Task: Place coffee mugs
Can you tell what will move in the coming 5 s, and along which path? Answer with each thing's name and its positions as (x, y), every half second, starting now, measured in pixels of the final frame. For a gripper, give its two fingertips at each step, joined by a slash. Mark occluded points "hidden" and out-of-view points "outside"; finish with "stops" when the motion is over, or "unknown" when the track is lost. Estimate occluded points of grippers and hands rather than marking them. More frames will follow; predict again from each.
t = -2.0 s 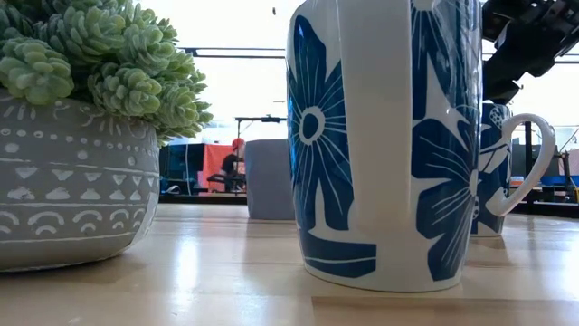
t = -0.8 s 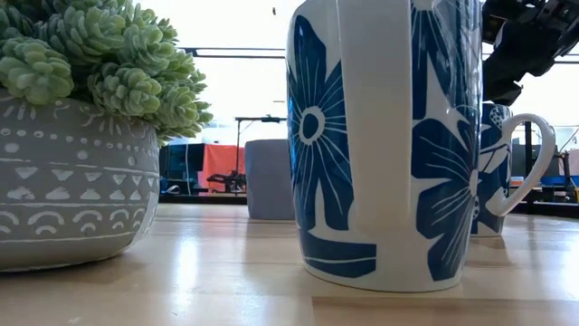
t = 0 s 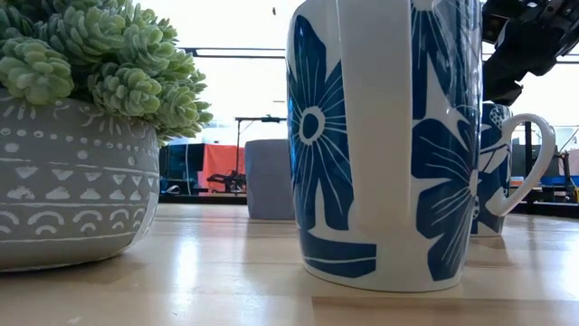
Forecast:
yellow mug: hidden hidden hidden (149, 0) (228, 38) (278, 67) (309, 103) (316, 134) (312, 141) (309, 148) (306, 154)
left gripper: outside outside outside outside outside (271, 38)/(291, 33) (290, 71)/(310, 66) (293, 103)/(313, 98) (291, 109)/(312, 104) (287, 109)/(317, 106) (284, 110)/(321, 108)
right gripper: (455, 122)/(477, 129) (460, 124)/(481, 131) (467, 127)/(487, 133) (473, 131)/(493, 136) stops

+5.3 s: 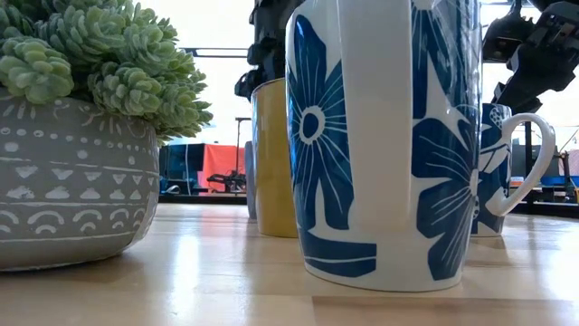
left gripper: (282, 110)/(324, 109) (268, 56)/(314, 50) (173, 21)/(221, 15) outside outside outside outside outside outside outside outside
right gripper: (476, 132)/(496, 138) (473, 130)/(493, 136) (459, 110)/(486, 115) (449, 53)/(484, 51) outside outside outside (321, 77)/(366, 80) (299, 113)/(348, 116) (283, 137)/(333, 139) (270, 157)/(319, 159)

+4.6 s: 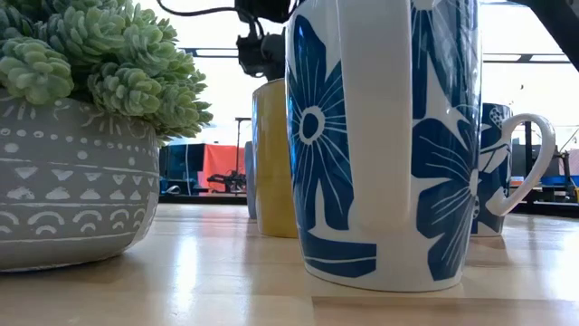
gray-purple mug: (277, 179) (277, 179) (277, 179) (277, 179) (277, 179) (274, 178) (270, 124) hidden hidden hidden hidden
right gripper: (280, 140)/(330, 143) (268, 161)/(317, 163) (261, 168)/(309, 170) (251, 176)/(299, 177) (248, 175)/(283, 177) (249, 174)/(269, 176) (248, 115)/(265, 119) outside outside outside outside

